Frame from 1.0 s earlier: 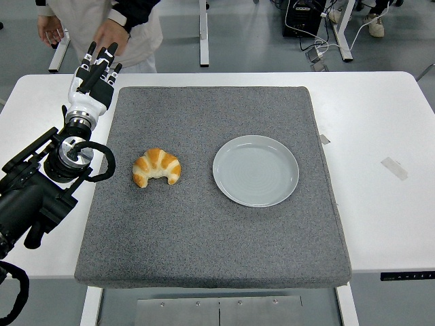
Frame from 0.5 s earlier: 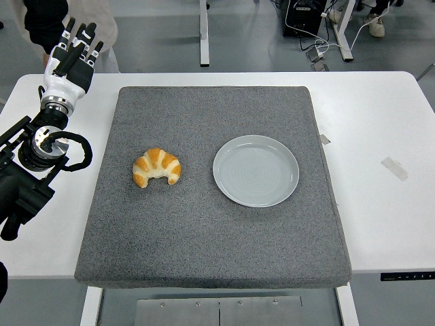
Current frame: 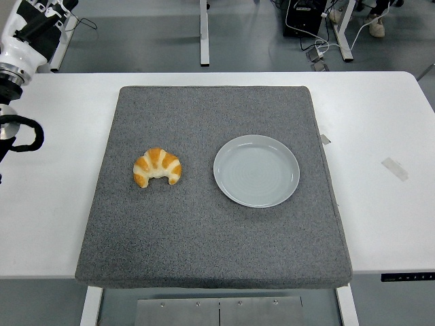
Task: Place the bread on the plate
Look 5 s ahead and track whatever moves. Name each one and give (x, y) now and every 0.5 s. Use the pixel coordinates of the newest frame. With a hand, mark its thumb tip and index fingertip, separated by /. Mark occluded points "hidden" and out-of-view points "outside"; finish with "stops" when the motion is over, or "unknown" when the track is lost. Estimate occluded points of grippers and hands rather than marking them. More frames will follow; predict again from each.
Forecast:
golden croissant: (157, 166) (157, 166) (157, 166) (157, 166) (155, 168) (153, 163) (152, 147) (174, 101) (211, 80) (254, 119) (241, 141)
white and black robot hand: (75, 0)/(45, 0) (122, 71)/(127, 32) (142, 153)/(169, 100) (142, 183)/(176, 141) (153, 185)/(183, 156) (156, 178)/(178, 162) (160, 158)/(178, 146) (182, 114)/(201, 102) (220, 93)/(242, 82) (260, 130)/(284, 124) (246, 151)/(267, 145)

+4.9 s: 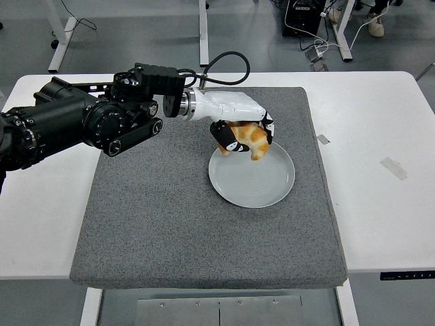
golden croissant: (243, 139) (232, 150) (230, 159) (234, 162) (234, 168) (235, 165) (238, 162) stops
white and black robot hand: (249, 148)/(271, 143) (238, 159)/(258, 153) (235, 168)/(254, 162) (239, 172)/(259, 164) (241, 177)/(259, 168) (241, 175)/(261, 165) (242, 171)/(271, 143) (252, 137)/(274, 83) (248, 72)/(239, 22) (193, 34)/(161, 1) (127, 41)/(90, 21)

